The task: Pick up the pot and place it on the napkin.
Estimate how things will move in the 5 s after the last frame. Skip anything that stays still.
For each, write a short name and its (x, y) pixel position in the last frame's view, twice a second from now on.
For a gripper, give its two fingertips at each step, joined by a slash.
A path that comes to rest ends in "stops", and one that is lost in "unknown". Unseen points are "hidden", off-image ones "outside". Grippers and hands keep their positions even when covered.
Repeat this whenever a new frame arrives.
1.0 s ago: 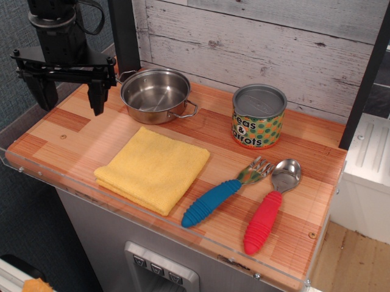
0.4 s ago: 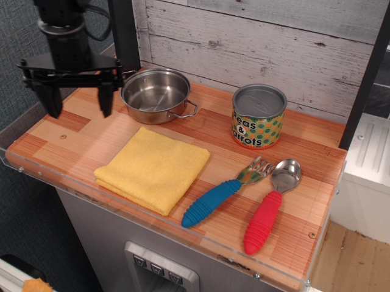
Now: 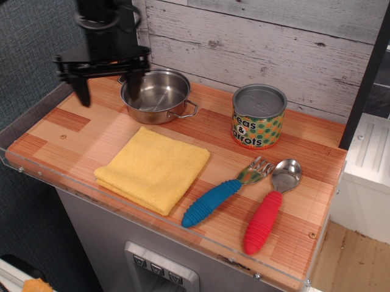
steel pot: (157, 96) (157, 96) (157, 96) (158, 93) (159, 89) (154, 95) (155, 117) (151, 141) (148, 151) (147, 156) (147, 161)
black robot gripper: (87, 106)/(134, 100) (111, 109)/(151, 99) (115, 123)/(152, 111) (119, 117)/(144, 108) (124, 110)/(135, 105) (119, 116)/(126, 112) (115, 137)/(125, 132) (109, 160)/(120, 155) (105, 170)/(116, 165) (98, 172)/(123, 165) (86, 172)/(133, 162)

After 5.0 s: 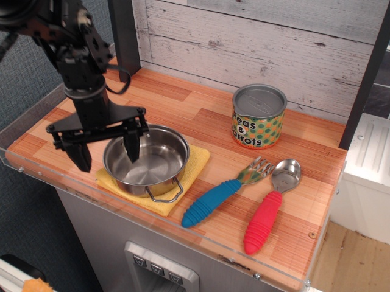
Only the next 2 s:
black robot gripper: (86, 172)/(133, 162) (99, 139)/(147, 133) (111, 107)/(161, 105) (132, 88)/(180, 90) (147, 82)/(194, 87)

